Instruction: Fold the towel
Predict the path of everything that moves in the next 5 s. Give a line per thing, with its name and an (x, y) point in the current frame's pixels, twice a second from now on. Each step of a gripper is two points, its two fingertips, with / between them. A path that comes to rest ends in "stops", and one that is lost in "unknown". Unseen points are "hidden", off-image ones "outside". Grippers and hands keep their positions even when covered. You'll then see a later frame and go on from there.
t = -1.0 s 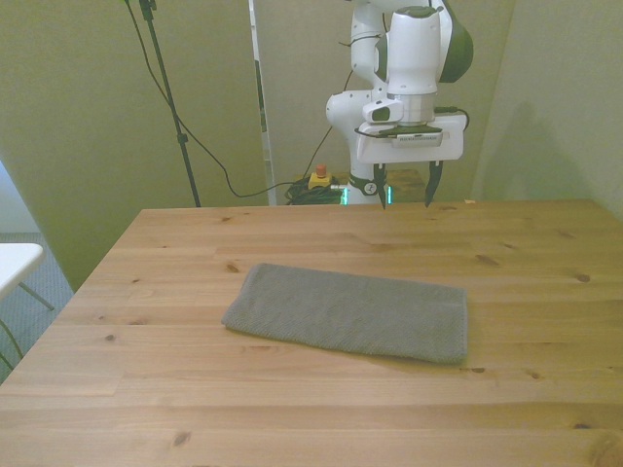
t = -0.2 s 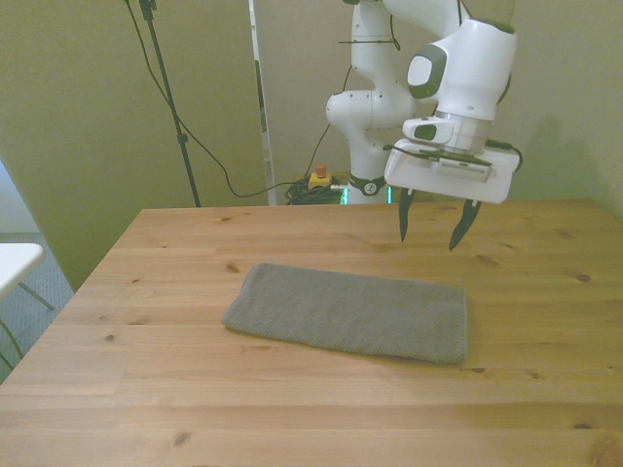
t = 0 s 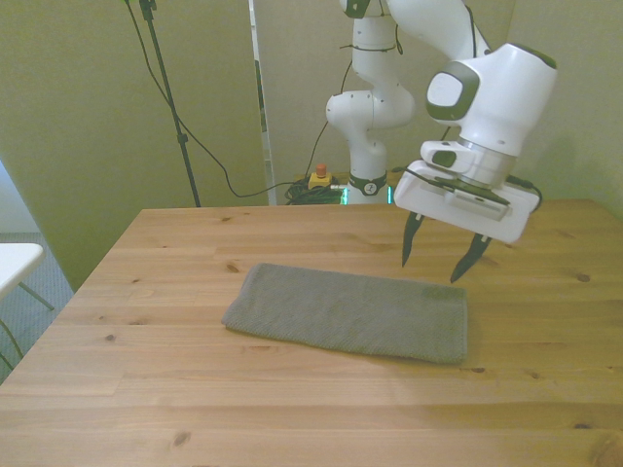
grey towel: (349, 312) (349, 312) (349, 312) (349, 312) (349, 312) (349, 312) (349, 311) (348, 306) (330, 299) (312, 291) (295, 288)
gripper: (405, 261)/(450, 275) (432, 295)/(477, 317) (446, 301)/(488, 324) (433, 297)/(473, 321) (422, 297)/(461, 323) (416, 301)/(449, 321) (422, 306)/(439, 317) (424, 286)/(425, 287) (387, 252)/(388, 253) (336, 240)/(337, 241) (296, 239)/(297, 240)

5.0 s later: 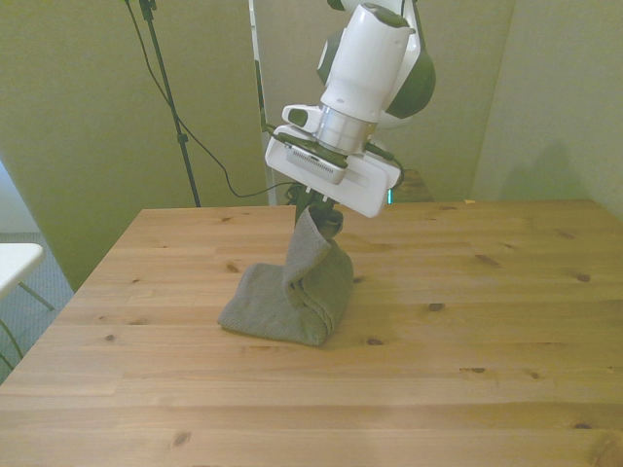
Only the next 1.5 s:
grey towel: (295, 288) (282, 288) (278, 291) (276, 294)
gripper: (296, 239)/(297, 240) (273, 244)/(275, 245) (262, 236)/(280, 245) (362, 190)/(398, 193)

